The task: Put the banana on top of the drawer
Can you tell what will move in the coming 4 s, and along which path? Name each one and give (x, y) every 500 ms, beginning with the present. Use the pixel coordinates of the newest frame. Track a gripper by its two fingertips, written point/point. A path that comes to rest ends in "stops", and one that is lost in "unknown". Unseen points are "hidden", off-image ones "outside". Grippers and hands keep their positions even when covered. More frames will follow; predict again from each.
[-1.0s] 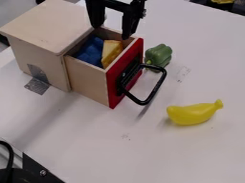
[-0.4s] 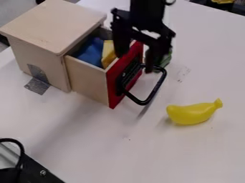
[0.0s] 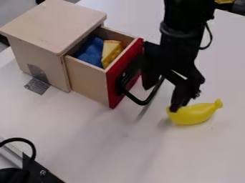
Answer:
yellow toy banana: (194, 113) (194, 113) (194, 113) (191, 93) (189, 73) (186, 54) (128, 17) (79, 4) (61, 15)
black robot gripper: (147, 89)/(173, 111) (160, 104)/(184, 127) (171, 98)/(194, 121) (172, 83)/(194, 103) (173, 68)/(193, 86) (174, 53)/(193, 68) outside outside (53, 15)/(74, 25)

